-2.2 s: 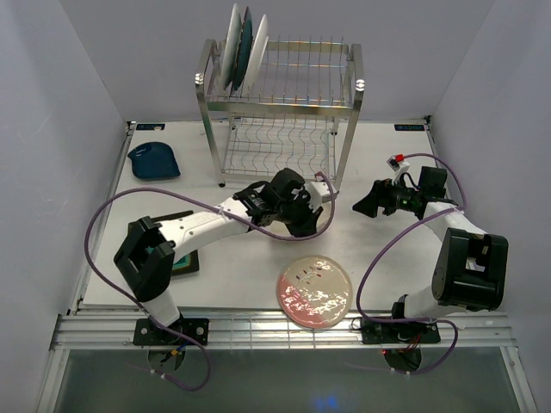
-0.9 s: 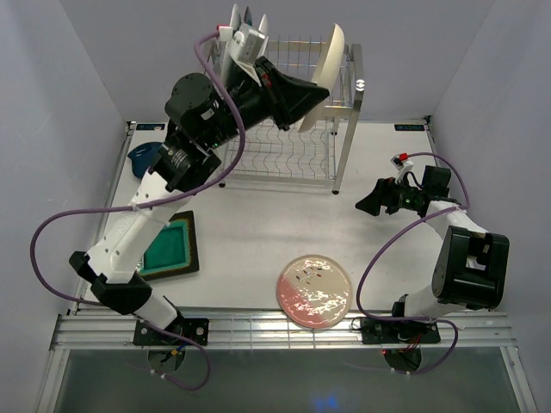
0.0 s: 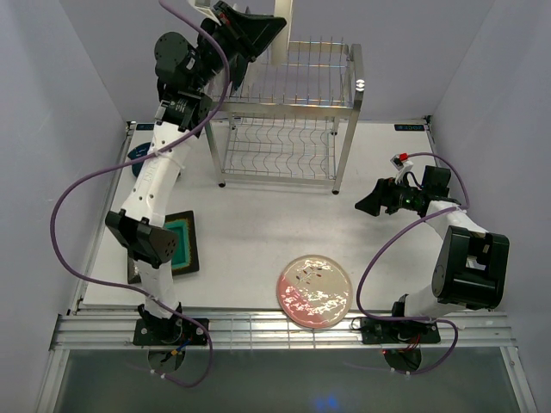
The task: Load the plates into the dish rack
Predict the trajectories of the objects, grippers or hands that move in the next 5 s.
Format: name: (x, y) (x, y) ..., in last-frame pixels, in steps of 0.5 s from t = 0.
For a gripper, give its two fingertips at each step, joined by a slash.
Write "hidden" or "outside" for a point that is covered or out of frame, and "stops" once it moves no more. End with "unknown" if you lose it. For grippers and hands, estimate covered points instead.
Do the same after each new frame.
cream round plate: (282, 17) (277, 33) (271, 45) (267, 45) (269, 45) (272, 47) (273, 51) stops
robot's left gripper: (283, 18)/(283, 18) (278, 34)/(278, 34) (272, 45)/(272, 45) (268, 45)/(268, 45) (269, 47)/(269, 47) (273, 47)/(273, 47) (274, 48)/(274, 48) (270, 47)/(275, 47) (262, 46)/(272, 46) (240, 48)/(253, 49) (215, 108)/(232, 114)

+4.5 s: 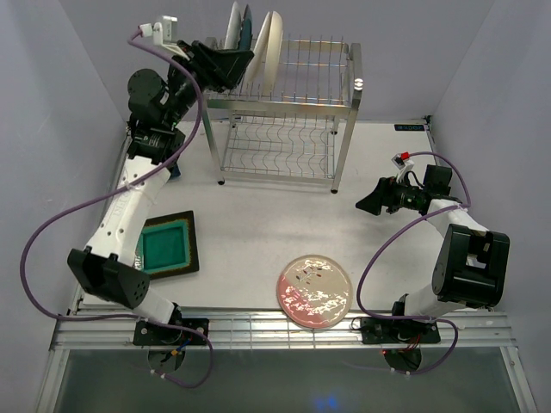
pink and cream round plate: (314, 292) (314, 292) (314, 292) (314, 292) (314, 292) (314, 292) (314, 292) (313, 288) (302, 266) (301, 255) (300, 255)
robot's left gripper: (237, 50)/(251, 51) (215, 113)/(232, 119) (229, 183)/(243, 193) (233, 224)/(243, 238) (253, 239)/(264, 257) (260, 242)/(274, 258) (256, 237)/(271, 254) (254, 236)/(270, 252) (253, 235)/(269, 250) (247, 232)/(265, 243) (240, 224)/(257, 233)
robot's right gripper: (356, 204)/(370, 200) (356, 204)/(370, 200) (356, 204)/(369, 200) (351, 206)/(364, 200) (337, 220)/(347, 204) (324, 251)/(328, 229) (325, 262)/(329, 244) (319, 254)/(319, 254) (314, 234)/(315, 234) (320, 234)/(330, 220) (322, 255)/(328, 228)

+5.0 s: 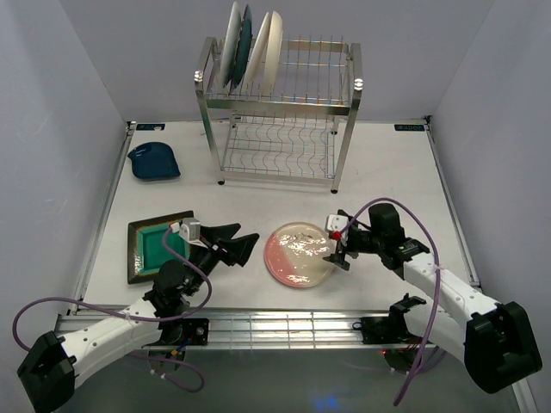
pink and cream round plate: (300, 255) (300, 255) (300, 255) (300, 255) (299, 254) (297, 249) (300, 246) (304, 245) stops
robot's left gripper: (240, 224)/(258, 233) (243, 228)/(261, 236) (243, 227)/(261, 236) (250, 234)/(268, 244) (250, 234)/(268, 244) (253, 233)/(271, 245) (262, 227)/(279, 248) (284, 238)/(293, 268) (303, 246)/(305, 277) (304, 253)/(305, 281) (300, 247)/(302, 270)
robot's right gripper: (322, 257)/(328, 229) (321, 266)/(323, 236) (313, 273)/(312, 248) (319, 290)/(314, 267) (316, 292)/(313, 279) (307, 277)/(307, 276) (309, 275)/(309, 274) (312, 273)/(311, 272) stops

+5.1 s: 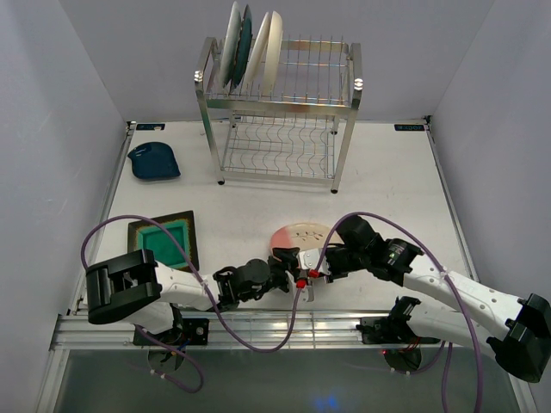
pink and cream round plate: (307, 244) (308, 243) (308, 244) (309, 238) (311, 206) (313, 173) (308, 107) (301, 72) (294, 38) (287, 33) (287, 40)
robot's left gripper: (300, 249)/(302, 265) (300, 257)/(301, 260) (302, 258)/(302, 260) (303, 259)/(303, 262) (297, 246)/(299, 249) (304, 208)/(307, 211) (301, 127)/(305, 129) (318, 58)/(322, 60) (289, 31)/(293, 32) (278, 38)/(282, 39) (278, 43)/(281, 44)
robot's right gripper: (312, 270)/(312, 269) (311, 264)/(311, 264) (310, 258)/(309, 241) (328, 213)/(334, 201) (351, 196)/(360, 188) (360, 192)/(370, 187) stops

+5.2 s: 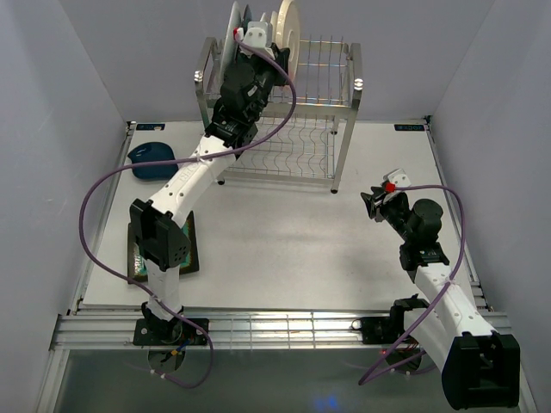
robot's left gripper: (284, 48)/(288, 49) (283, 50)/(287, 50) (283, 54)/(287, 55) (278, 41)/(290, 42) (274, 39)/(288, 39) (217, 90)/(242, 90) (205, 157)/(233, 152) (192, 212)/(220, 203) (180, 231)/(207, 223) (179, 240)/(202, 236) (176, 243)/(195, 239)

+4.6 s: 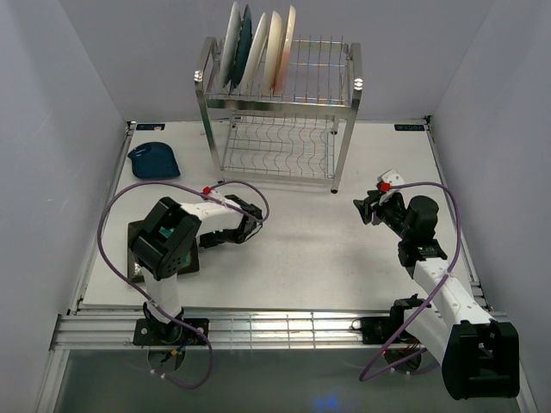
green square plate with brown rim: (163, 247) (163, 247) (160, 248) (166, 250) (181, 250) (222, 245) (243, 244) (248, 245) (255, 250) stops
robot's left gripper: (177, 242)/(199, 238) (178, 243)/(195, 240) (186, 244)/(191, 244) (188, 244)/(188, 244) (209, 248)/(209, 248) (252, 259)/(252, 259) (268, 267)/(268, 267) (271, 269)/(271, 269) (279, 270)/(285, 272) (276, 267)/(291, 272) (274, 273)/(298, 272)

